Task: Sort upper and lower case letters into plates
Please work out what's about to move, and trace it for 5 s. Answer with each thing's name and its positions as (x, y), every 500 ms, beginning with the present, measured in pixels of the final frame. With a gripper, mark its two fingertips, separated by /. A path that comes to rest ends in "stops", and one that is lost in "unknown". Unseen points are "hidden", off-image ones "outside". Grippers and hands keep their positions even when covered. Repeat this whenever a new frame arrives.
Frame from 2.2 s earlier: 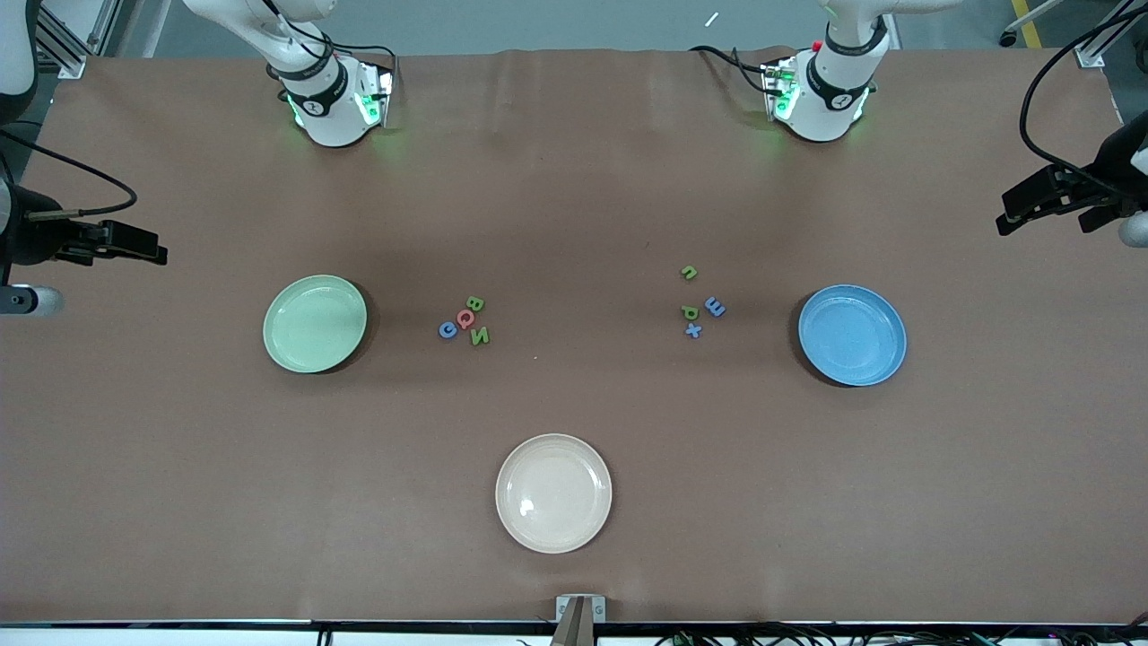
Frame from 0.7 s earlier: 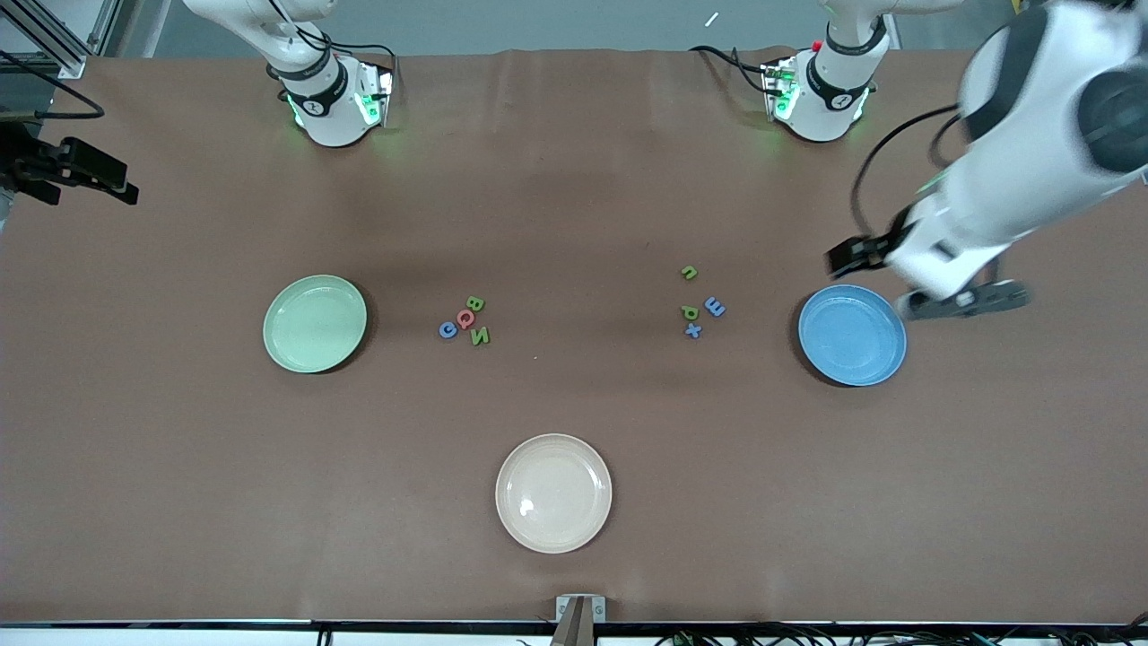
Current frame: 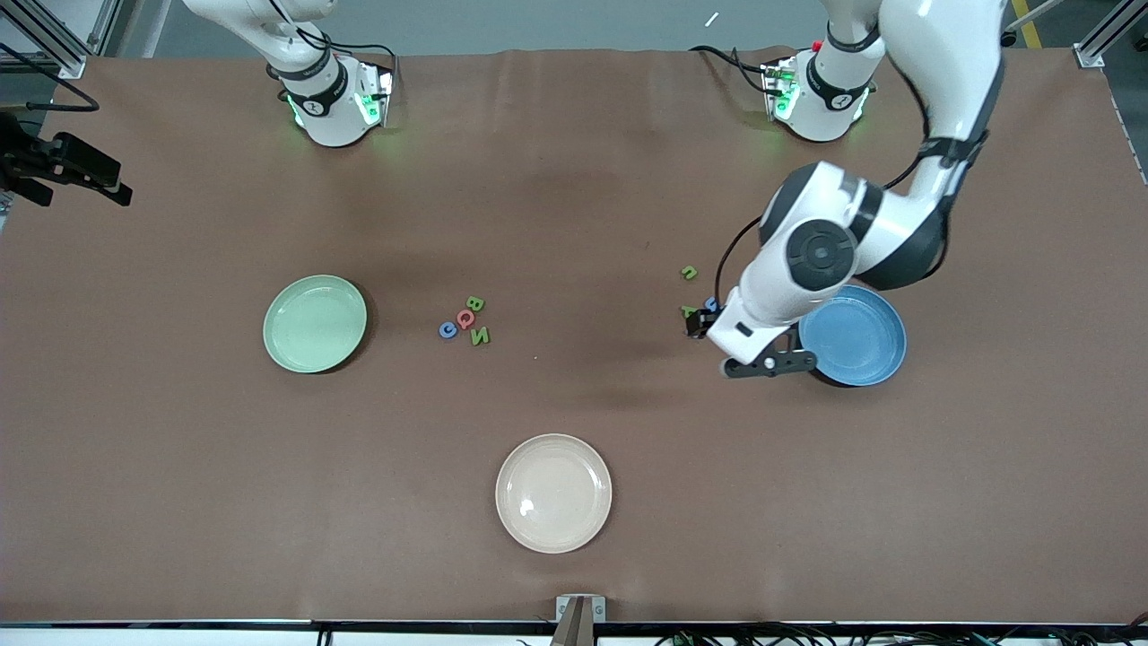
robot's left gripper: (701, 334)/(754, 329) (679, 339)/(727, 336) (674, 339)/(718, 336) (677, 337)/(711, 334) (678, 335)/(701, 333) (680, 335)/(695, 333) (705, 344)/(721, 341) (800, 341)/(818, 339) (871, 341)/(888, 340) (865, 339)/(881, 339) (866, 332)/(882, 333)
robot's right gripper: (55, 200)/(128, 199) (55, 202)/(128, 201) (103, 275)/(168, 275) (171, 315)/(231, 319) (300, 322)/(348, 338) (368, 324)/(409, 345) (410, 323)/(446, 345) (415, 321)/(448, 341) (429, 324)/(452, 339) (432, 324)/(455, 339) (440, 329)/(453, 337)

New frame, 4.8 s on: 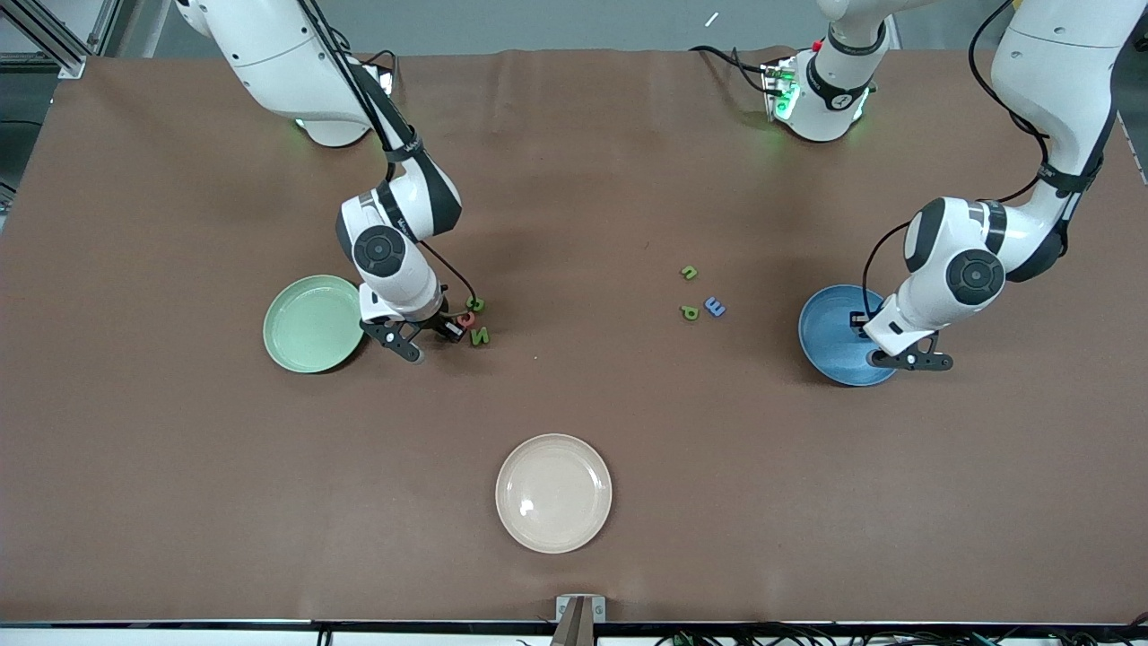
blue letter G: (448, 330) (448, 330) (414, 327) hidden hidden (326, 303) stops
robot's left gripper: (863, 333)/(879, 334) (863, 332)/(885, 334) (828, 337)/(878, 340) (757, 338)/(799, 318) (715, 337)/(750, 311) (701, 324)/(735, 299) (707, 314)/(730, 297) (705, 315)/(726, 299) (705, 314)/(723, 300) (708, 313)/(718, 305) (743, 322)/(755, 315)
robot's right gripper: (437, 326)/(455, 338) (434, 327)/(447, 336) (343, 322)/(359, 328) (300, 307)/(316, 312) (313, 303)/(328, 308) (306, 302)/(338, 311) (299, 304)/(343, 315) (389, 311)/(434, 322) (439, 327)/(483, 335) (458, 334)/(502, 333) (465, 338)/(499, 336)

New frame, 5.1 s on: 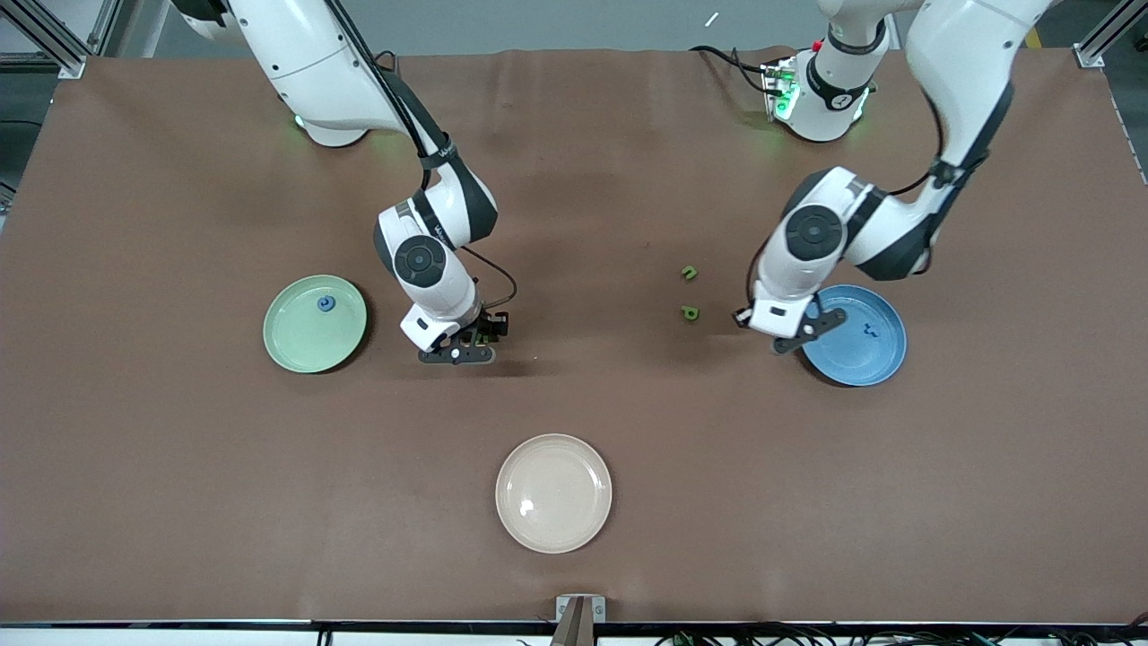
green letter N: (479, 336) (468, 336) (408, 330) (342, 322) (339, 319) (343, 318) (343, 318) hidden hidden (343, 318) (343, 318)
robot's left gripper: (754, 323)/(766, 317) (819, 332)/(833, 328) (854, 322)/(867, 319) (841, 318)/(854, 316) (839, 320)/(852, 318) (837, 319)/(852, 317) (814, 327)/(858, 322) (742, 326)/(792, 325) (686, 312)/(733, 317) (670, 310)/(715, 317) (673, 312)/(713, 320)
robot's right gripper: (467, 338)/(497, 337) (468, 339)/(483, 338) (378, 333)/(396, 332) (335, 325)/(351, 323) (328, 322)/(344, 320) (334, 318)/(349, 317) (325, 317)/(356, 314) (326, 312)/(373, 313) (408, 315)/(452, 325) (442, 316)/(480, 327) (451, 318)/(475, 325)

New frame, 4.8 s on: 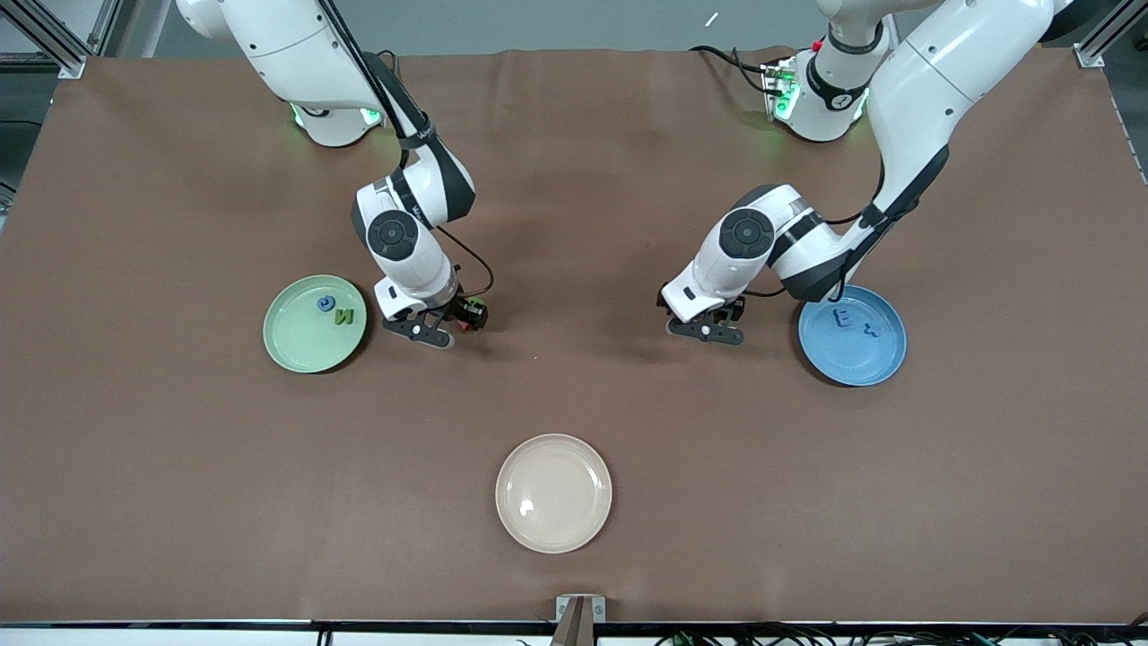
red letter Q: (465, 319) (465, 319) (465, 319) hidden hidden hidden (305, 319) stops
robot's left gripper: (670, 311)/(713, 319) (676, 313)/(708, 318) (678, 313)/(702, 317) (675, 311)/(698, 315) (677, 311)/(694, 313) (685, 311)/(702, 313) (749, 338)/(768, 340) (826, 353)/(845, 357) (845, 354)/(864, 358) stops
robot's right gripper: (448, 317)/(477, 326) (452, 318)/(472, 324) (449, 316)/(464, 322) (354, 324)/(372, 326) (289, 325)/(306, 325) (294, 324)/(311, 323) (292, 322)/(313, 321) (285, 320)/(329, 320) (388, 304)/(433, 313) (432, 305)/(472, 315) (455, 299)/(490, 309)

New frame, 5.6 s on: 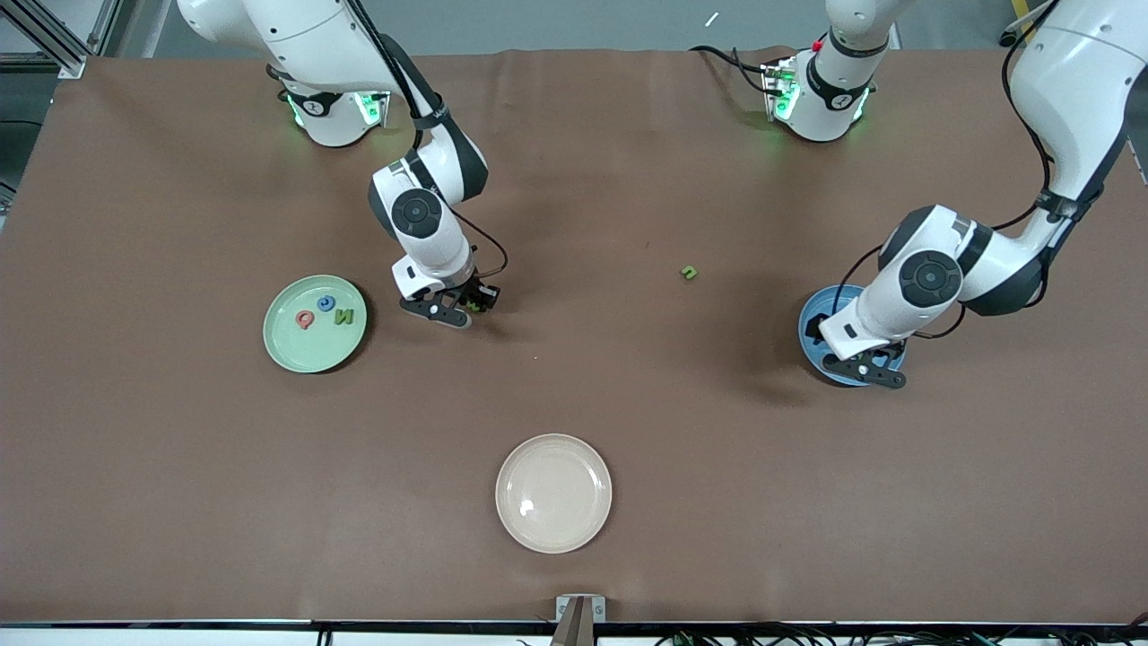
green letter B: (475, 303) (427, 314) (379, 325) (336, 334) (327, 335) stops
robot's left gripper: (818, 341)/(867, 354) (764, 329)/(815, 326) (710, 312)/(755, 296) (685, 292)/(726, 272) (669, 280)/(708, 261) (666, 280)/(703, 258) (671, 284)/(704, 262) (676, 281)/(697, 267) (679, 278)/(689, 271) (685, 289)/(695, 282) (752, 314)/(764, 308)
robot's right gripper: (464, 301)/(485, 307) (461, 304)/(477, 309) (392, 322)/(408, 325) (325, 337)/(342, 337) (318, 340)/(334, 340) (318, 335)/(334, 335) (319, 332)/(336, 332) (313, 333)/(329, 332) (311, 333)/(327, 332) (301, 332)/(335, 331) (259, 329)/(309, 325)

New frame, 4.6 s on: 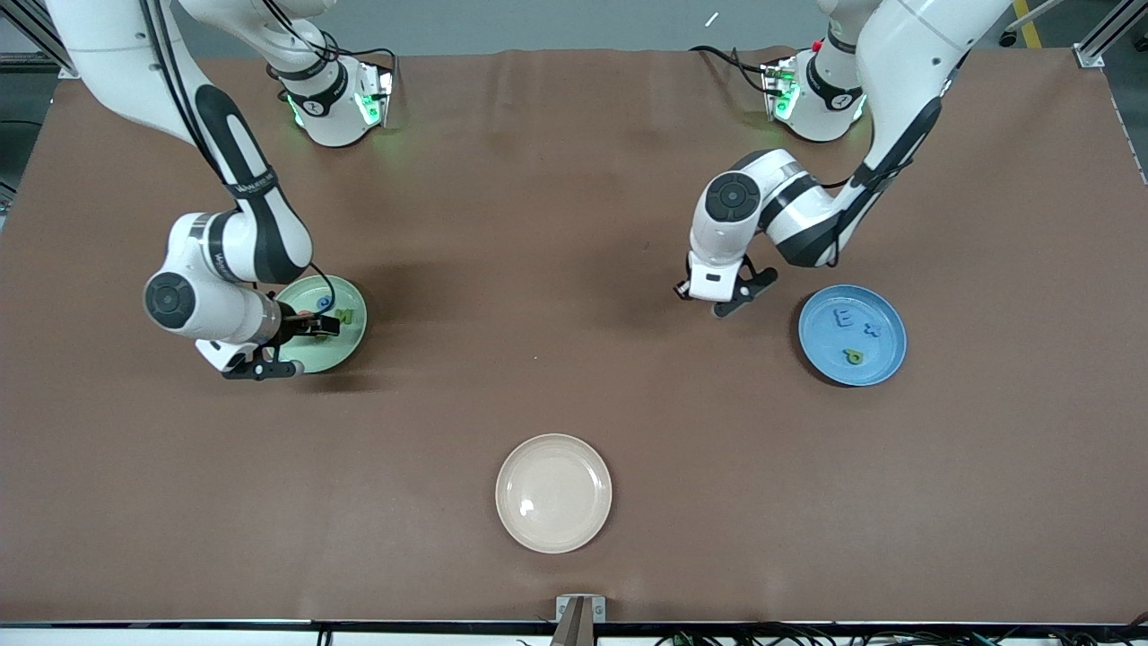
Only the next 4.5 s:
robot's left gripper: (699, 296)/(709, 288) (775, 321)/(789, 316) (826, 330)/(840, 326) (815, 330)/(829, 327) (816, 331)/(829, 329) (813, 331)/(830, 328) (813, 348)/(858, 338) (830, 354)/(877, 342) (820, 352)/(866, 345) (813, 346)/(860, 341)
robot's right gripper: (292, 334)/(334, 331) (229, 323)/(281, 318) (138, 312)/(198, 311) (89, 312)/(155, 310) (73, 312)/(142, 310) (82, 297)/(149, 296) (75, 280)/(144, 277) (57, 227)/(128, 224) (50, 211)/(122, 209) (47, 211)/(120, 207)

